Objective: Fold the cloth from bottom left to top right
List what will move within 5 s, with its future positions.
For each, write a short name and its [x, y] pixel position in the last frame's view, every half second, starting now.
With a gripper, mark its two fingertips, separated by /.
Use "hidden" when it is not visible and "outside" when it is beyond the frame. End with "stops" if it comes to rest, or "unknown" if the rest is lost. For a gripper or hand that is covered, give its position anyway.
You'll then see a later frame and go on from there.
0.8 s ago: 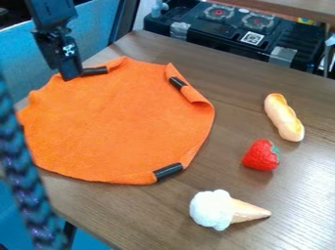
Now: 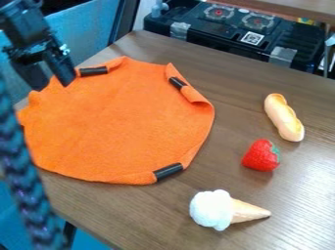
orange cloth: [117, 122] [117, 122] [117, 122] [117, 122] [117, 121] [120, 120] [130, 117] [139, 114] [145, 109] [150, 106] [154, 106]
black robot gripper: [68, 85]/[41, 89] [37, 98]/[10, 108] [25, 117]/[3, 130] [22, 129]/[8, 139] [18, 128]/[12, 132] [24, 111]/[20, 114] [50, 85]/[45, 88] [98, 70]/[92, 73] [144, 65]/[139, 68] [172, 60]/[161, 65] [190, 57]/[172, 66]

